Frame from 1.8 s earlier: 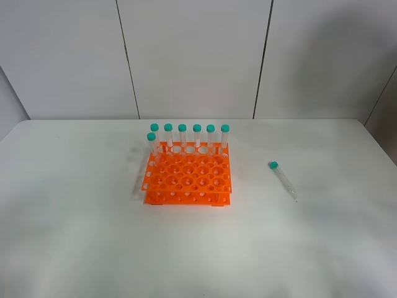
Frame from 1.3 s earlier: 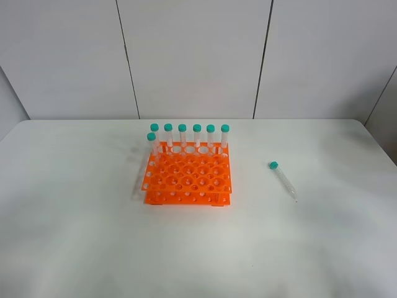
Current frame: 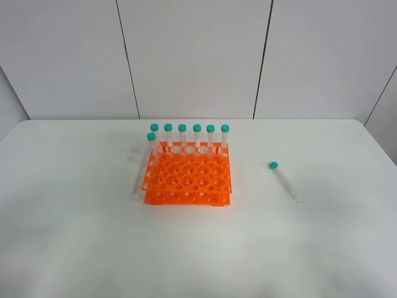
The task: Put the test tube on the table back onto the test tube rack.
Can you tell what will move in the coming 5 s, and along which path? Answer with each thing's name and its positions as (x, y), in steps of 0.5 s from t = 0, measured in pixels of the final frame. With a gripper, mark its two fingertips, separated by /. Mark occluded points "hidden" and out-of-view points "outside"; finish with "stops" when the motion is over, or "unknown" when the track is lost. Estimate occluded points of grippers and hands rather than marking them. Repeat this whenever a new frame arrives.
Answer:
right gripper: outside (355, 150)/(375, 147) (331, 161)/(358, 157) (296, 184)/(326, 177) (281, 191)/(306, 185) (277, 187)/(299, 182) (276, 191)/(299, 186) (278, 192)/(301, 187) (281, 192)/(304, 187) (281, 194)/(303, 189) (286, 193)/(299, 190)

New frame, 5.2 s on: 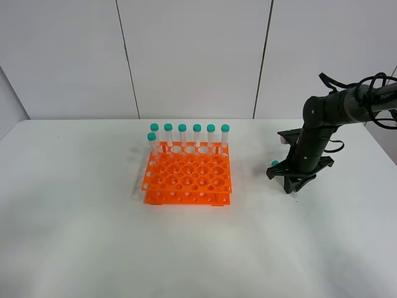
clear test tube with teal cap: (285, 179) (287, 141) (263, 81) (208, 23) (122, 55) (126, 62) (140, 75) (151, 91) (162, 108) (169, 120) (177, 132)
right gripper: (288, 192)/(296, 191) (289, 156)/(297, 154) (265, 100)/(270, 96) (208, 45)/(212, 38) (125, 83)/(135, 74) (131, 95)/(145, 84) (142, 108)/(157, 97) (150, 125)/(165, 113) (157, 141)/(174, 130) (165, 151)/(181, 140) (173, 161)/(188, 150)

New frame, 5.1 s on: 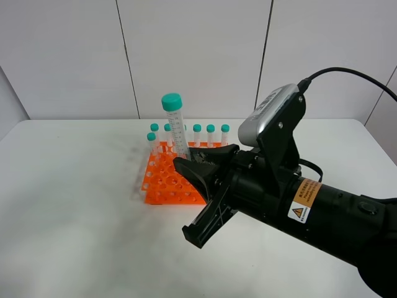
clear test tube with teal cap: (179, 135) (179, 136) (179, 136) (179, 137) (179, 138) (179, 141) (178, 141) (178, 139) (178, 135) (180, 129) (179, 126)
left gripper: outside outside outside (71, 168)/(54, 102) (113, 151)/(91, 98) (165, 130)/(136, 94) (185, 118)/(162, 95) (182, 113)/(171, 99) (182, 106)/(174, 95) (182, 97)/(174, 87) (180, 93)/(172, 83)
right gripper: (175, 163)/(190, 152) (175, 164)/(190, 153) (175, 164)/(190, 153) (174, 164)/(190, 153) (175, 167)/(190, 156) (175, 170)/(189, 158) (175, 170)/(189, 158) (175, 168)/(189, 156) (175, 164)/(189, 152) (165, 172)/(195, 145) (182, 175)/(215, 142)

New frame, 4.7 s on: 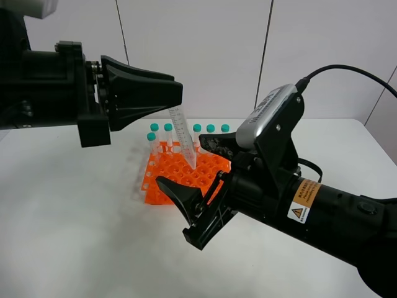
clear test tube with teal cap: (181, 128) (178, 125) (175, 123) (172, 120) (172, 122) stops
left gripper: (182, 94)/(174, 84) (179, 92)/(171, 82) (176, 89)/(167, 81) (174, 88)/(165, 79) (174, 89)/(165, 81) stops
right gripper: (158, 181)/(200, 140) (201, 170)/(226, 143) (244, 160)/(251, 145) (287, 151)/(280, 146) (324, 148)/(324, 143) (344, 110)/(346, 104) (377, 81)/(378, 73) outside outside outside outside

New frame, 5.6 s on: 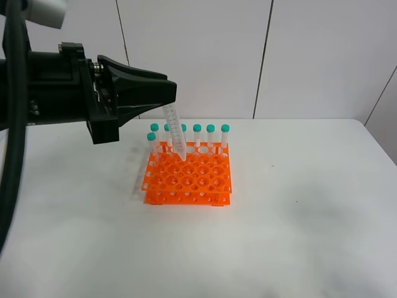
clear test tube with teal cap: (173, 124) (172, 124) (169, 123) (161, 120) (147, 117) (138, 119) (146, 125) (159, 130) (166, 136) (167, 142) (169, 139)
left gripper: (176, 92)/(167, 83) (175, 91)/(166, 83) (172, 93)/(163, 84) (166, 93)/(157, 84) (153, 93)/(144, 85) (144, 94)/(136, 88) (151, 97)/(144, 94) (163, 102)/(156, 99) (170, 109)/(163, 106) (171, 117)/(164, 115) (173, 116)/(166, 113)

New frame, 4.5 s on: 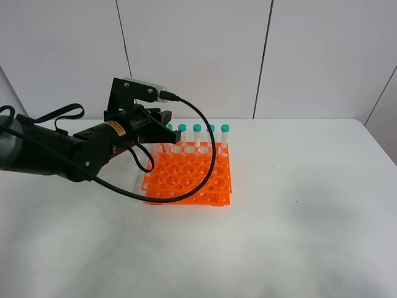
left gripper: (171, 117)/(164, 115) (173, 116)/(166, 113) (174, 118)/(167, 116) (176, 122)/(168, 120) (177, 122)/(169, 120) (175, 117)/(167, 115) (172, 116)/(164, 114) (171, 116)/(164, 114) (172, 121)/(164, 119) (172, 128)/(165, 125) (172, 126)/(165, 123)

